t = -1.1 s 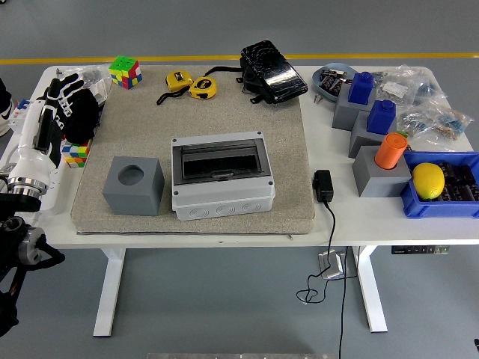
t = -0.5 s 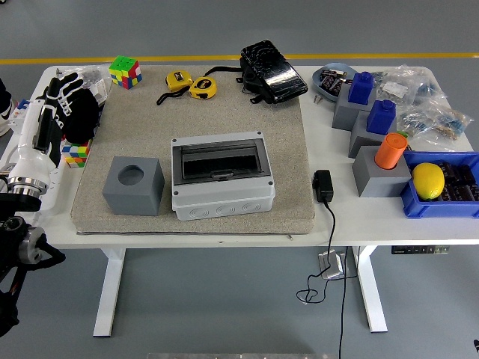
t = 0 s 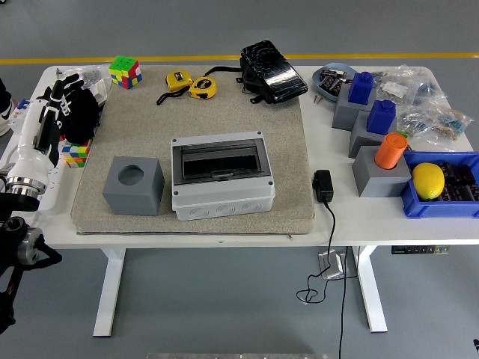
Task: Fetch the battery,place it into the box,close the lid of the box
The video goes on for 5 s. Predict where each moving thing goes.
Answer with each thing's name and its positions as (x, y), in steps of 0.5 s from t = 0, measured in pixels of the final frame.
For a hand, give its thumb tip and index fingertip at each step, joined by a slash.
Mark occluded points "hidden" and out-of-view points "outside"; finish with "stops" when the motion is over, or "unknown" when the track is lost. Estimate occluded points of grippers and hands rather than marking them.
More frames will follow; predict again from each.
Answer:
left robot hand: (59, 82)/(78, 76) (67, 84)/(66, 68) (64, 87)/(73, 77) (65, 88)/(81, 85) (67, 87)/(83, 86) (68, 88)/(84, 86) (69, 89)/(85, 87) (70, 88)/(85, 85) (70, 86)/(83, 82) (70, 84)/(82, 80) (70, 83)/(81, 79)

